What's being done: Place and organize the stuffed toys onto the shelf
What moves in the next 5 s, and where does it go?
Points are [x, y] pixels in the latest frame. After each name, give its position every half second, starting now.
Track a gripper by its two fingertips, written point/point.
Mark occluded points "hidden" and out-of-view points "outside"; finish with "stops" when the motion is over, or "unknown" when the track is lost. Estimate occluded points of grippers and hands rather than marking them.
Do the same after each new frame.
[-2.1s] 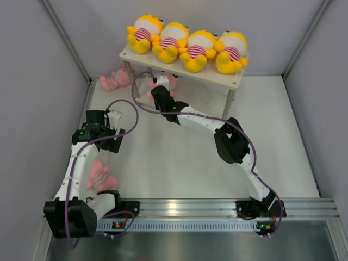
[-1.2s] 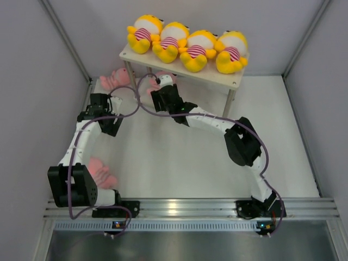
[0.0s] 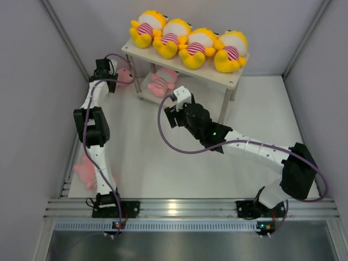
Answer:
pink striped plush toy: [118, 78] [118, 79] [119, 85] [121, 92] [123, 101] [131, 112] [137, 113] [136, 114] [153, 117] [175, 112] [185, 106]
robot's left gripper: [100, 88]/[110, 90] [100, 84]/[113, 85] [111, 87]/[111, 87] [111, 101]/[112, 100] [113, 113]/[113, 113] [118, 125]/[119, 125] [124, 127]/[124, 127] [125, 128]/[125, 128] [121, 129]/[131, 130] [115, 126]/[127, 128] [115, 126]/[128, 128]
robot's right gripper: [168, 112]/[181, 104] [169, 114]/[182, 105] [170, 116]/[183, 107] [170, 116]/[183, 107] [154, 133]/[162, 119] [135, 138]/[143, 123] [122, 136]/[129, 122] [128, 126]/[132, 119] [143, 119]/[144, 119] [176, 111]/[176, 110] [185, 105]/[185, 104]

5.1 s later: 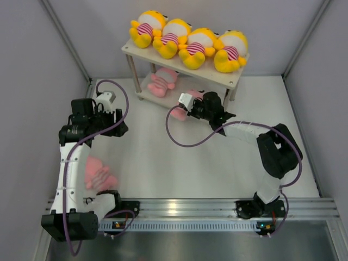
pink striped plush toy: [187, 105] [188, 103] [188, 102] [188, 101] [188, 97] [186, 92] stops
pink striped plush toy: [99, 175] [99, 175] [99, 175] [99, 175] [99, 175] [99, 175] [99, 175] [99, 175] [99, 175] [105, 167] [127, 135]
robot's left gripper: [116, 126]/[128, 128] [116, 127]/[128, 129] [117, 127]/[129, 129] [117, 127]/[129, 129] [118, 127]/[129, 129] [118, 128]/[129, 130] [116, 129]/[128, 131] [93, 144]/[109, 147] [81, 166]/[96, 167] [94, 166]/[94, 166] [125, 119]/[125, 119]
robot's right gripper: [188, 106]/[188, 105] [193, 110]/[199, 102] [189, 114]/[199, 98] [187, 121]/[191, 111] [190, 108]/[190, 107] [188, 103]/[188, 102] [185, 104]/[187, 100] [184, 106]/[190, 93] [181, 109]/[187, 95] [181, 109]/[188, 94] [174, 125]/[182, 105]

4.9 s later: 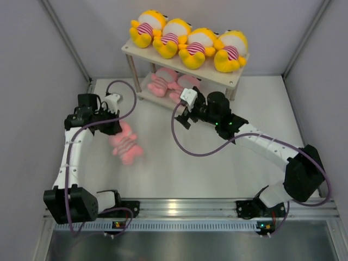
pink striped plush toy: [125, 142] [134, 116] [134, 116] [131, 116] [150, 111] [182, 107] [197, 98] [206, 97] [208, 98] stops
robot's left gripper: [120, 130]/[120, 130] [128, 103]/[128, 103] [128, 103]/[128, 103] [128, 104]/[128, 104] [112, 105]/[127, 109] [107, 107]/[123, 111] [108, 109]/[123, 113] [108, 109]/[124, 113] [109, 111]/[125, 115] [110, 120]/[125, 124] [108, 132]/[123, 136]
robot's right gripper: [174, 117]/[184, 98] [164, 143]/[168, 121] [145, 146]/[145, 127] [135, 130]/[136, 128] [156, 126]/[156, 126] [189, 123]/[190, 122] [201, 111]/[201, 111] [204, 111]/[208, 105] [195, 115]/[203, 102] [177, 136]/[184, 115] [245, 67]/[275, 63]

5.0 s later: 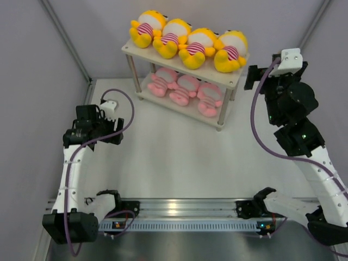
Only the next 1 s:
robot's left gripper: [107, 132]/[123, 137] [107, 143]/[122, 147] [110, 146]/[124, 151]
robot's right gripper: [250, 66]/[280, 63] [273, 95]/[293, 104] [261, 103]/[278, 112]

